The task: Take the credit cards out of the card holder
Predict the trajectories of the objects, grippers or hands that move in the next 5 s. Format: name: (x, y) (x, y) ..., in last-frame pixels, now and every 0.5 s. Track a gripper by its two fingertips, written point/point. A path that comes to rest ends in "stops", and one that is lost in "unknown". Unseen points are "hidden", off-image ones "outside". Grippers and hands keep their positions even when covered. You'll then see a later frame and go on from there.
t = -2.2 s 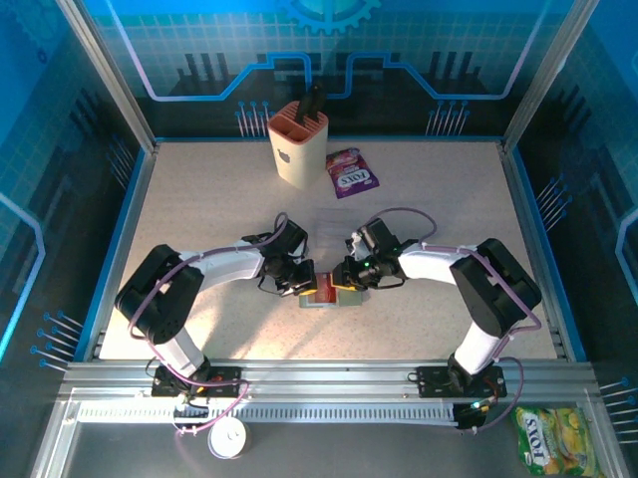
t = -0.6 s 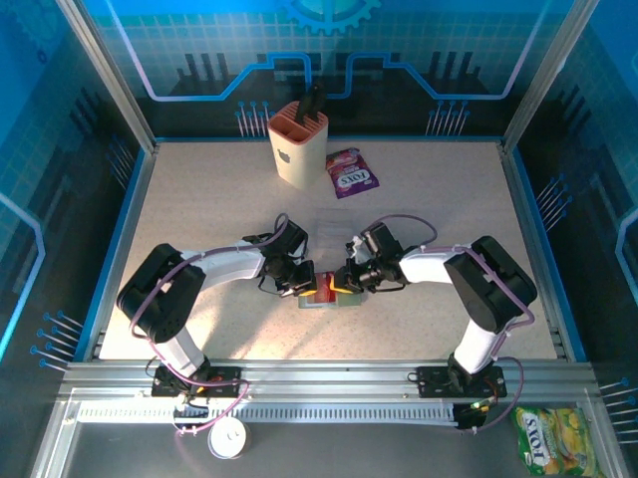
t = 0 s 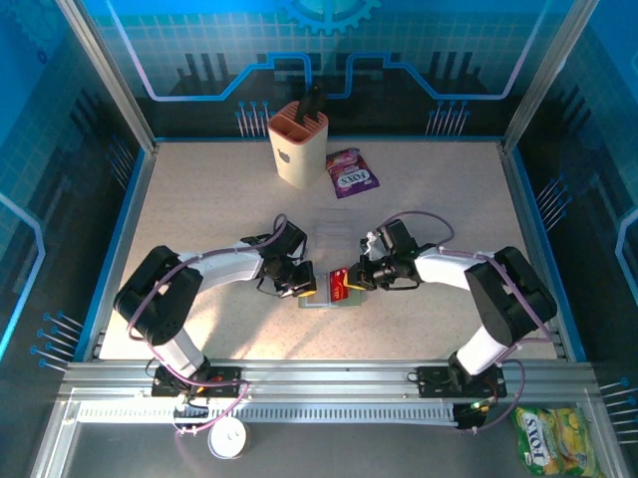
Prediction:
red credit card: (339, 285) (345, 270) (353, 250) (349, 243) (343, 239) (338, 236) (336, 242) stops
robot's left gripper: (313, 292)/(313, 291) (316, 279)/(318, 278) (303, 276)/(306, 275) (296, 275)/(298, 274) (292, 277)/(294, 276) (289, 275)/(291, 274) (288, 275)/(290, 274) (288, 275)/(290, 274) (287, 274)/(289, 273) (295, 277)/(296, 276) (297, 278)/(299, 277)
robot's right gripper: (346, 283)/(347, 283) (352, 269)/(352, 269) (359, 250)/(360, 249) (348, 224)/(349, 224) (339, 219)/(339, 218) (340, 232)/(340, 232) (338, 238)/(338, 237) (336, 241)/(337, 235) (331, 240)/(333, 234) (326, 268)/(331, 264) (334, 258)/(341, 254)

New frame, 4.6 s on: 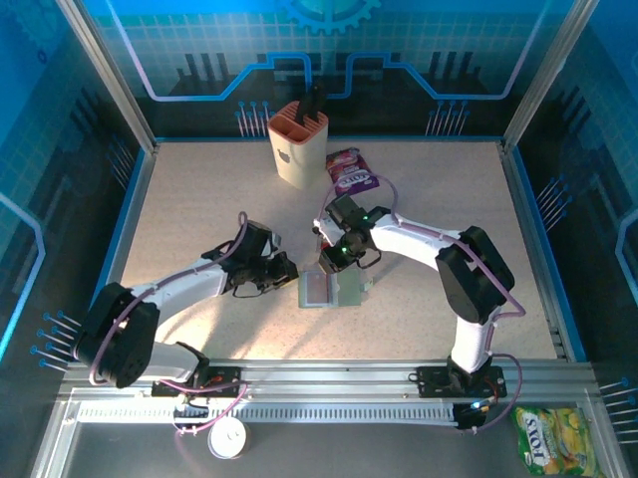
robot's left gripper: (296, 278)/(297, 276) (297, 279)/(299, 278) (297, 280)/(299, 279) (301, 285)/(302, 285) (299, 292)/(300, 291) (299, 294)/(300, 293) (300, 293)/(300, 293) (300, 293)/(300, 293) (300, 293)/(300, 293) (299, 291)/(299, 290) (307, 284)/(311, 282)
robot's right gripper: (326, 268)/(331, 264) (337, 257)/(343, 254) (339, 253)/(345, 250) (328, 263)/(335, 262) (317, 278)/(325, 279) (313, 289)/(323, 290) (313, 288)/(323, 289) (317, 288)/(328, 289) (320, 288)/(330, 289) stops

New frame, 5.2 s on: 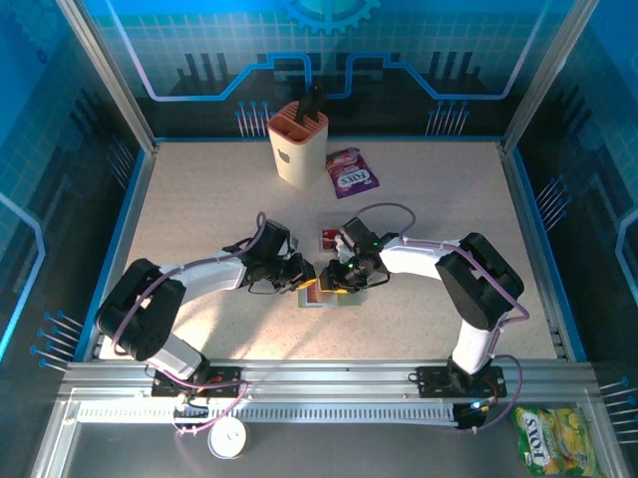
clear plastic card holder sleeve: (324, 287) (324, 287) (324, 287) (324, 287) (324, 287) (325, 285) (333, 284) (339, 285) (343, 287) stops
robot's left gripper: (312, 281)/(315, 279) (314, 283)/(317, 281) (314, 285)/(318, 283) (312, 287)/(315, 285) (316, 284)/(318, 282) (317, 283)/(319, 281) (329, 278)/(331, 277) (339, 280)/(343, 278) (342, 278)/(349, 275) (323, 275)/(329, 271) (309, 279)/(314, 276)
robot's right gripper: (323, 289)/(333, 290) (323, 289)/(333, 290) (323, 289)/(333, 290) (323, 289)/(332, 290) (323, 288)/(332, 290) (325, 280)/(334, 281) (339, 281)/(348, 283) (351, 277)/(360, 280) (353, 277)/(361, 280) (339, 276)/(348, 278) (321, 279)/(330, 281)

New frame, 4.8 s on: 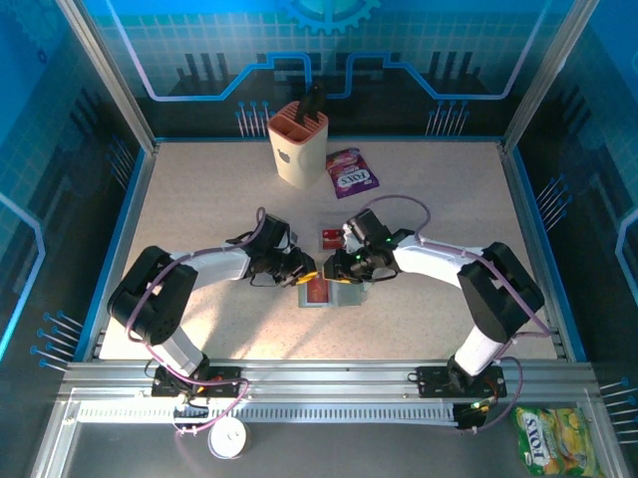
robot's left gripper: (312, 276)/(316, 273) (308, 282)/(311, 280) (307, 284)/(308, 282) (306, 286)/(307, 285) (307, 288)/(308, 287) (306, 290)/(307, 289) (306, 290)/(307, 290) (306, 290)/(307, 289) (305, 290)/(306, 289) (310, 287)/(311, 286) (315, 288)/(316, 288)

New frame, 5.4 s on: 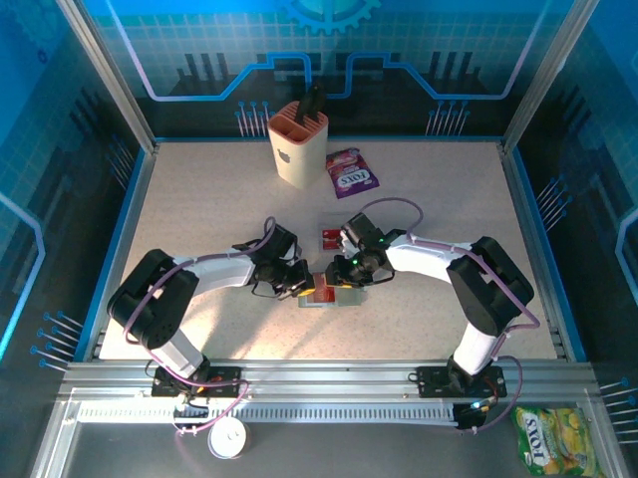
red credit card: (324, 288) (324, 288) (324, 288) (324, 288) (324, 288) (330, 287) (337, 285) (340, 275) (345, 261) (348, 249) (344, 236)
robot's left gripper: (313, 290)/(313, 290) (313, 290)/(313, 289) (312, 290)/(313, 290) (312, 290)/(313, 290) (312, 290)/(313, 290) (312, 290)/(313, 290) (312, 290)/(313, 290) (312, 290)/(314, 289) (315, 285)/(317, 284) (313, 276)/(316, 275) (309, 264)/(312, 262)
robot's right gripper: (329, 283)/(338, 284) (328, 283)/(338, 284) (327, 286)/(336, 288) (326, 286)/(334, 288) (329, 287)/(333, 289) (335, 286)/(337, 287) (341, 284)/(342, 285) (344, 274)/(344, 274) (349, 259)/(349, 259) (353, 247)/(353, 246) (349, 234)/(349, 234)

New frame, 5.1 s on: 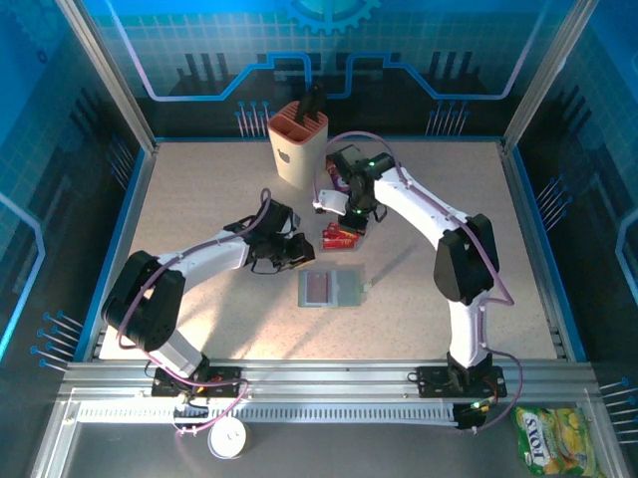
robot's left gripper: (310, 260)/(313, 259) (305, 256)/(308, 255) (302, 262)/(306, 260) (302, 261)/(307, 259) (302, 262)/(307, 259) (302, 264)/(307, 262) (294, 274)/(299, 272) (301, 281)/(304, 279) (302, 294)/(303, 293) stops
robot's right gripper: (346, 230)/(346, 229) (339, 224)/(339, 223) (341, 230)/(341, 230) (342, 234)/(343, 229) (342, 237)/(345, 232) (324, 263)/(328, 257) (330, 272)/(335, 267) (319, 280)/(327, 279) (312, 281)/(319, 282) (313, 283)/(321, 285) (314, 287)/(323, 289)

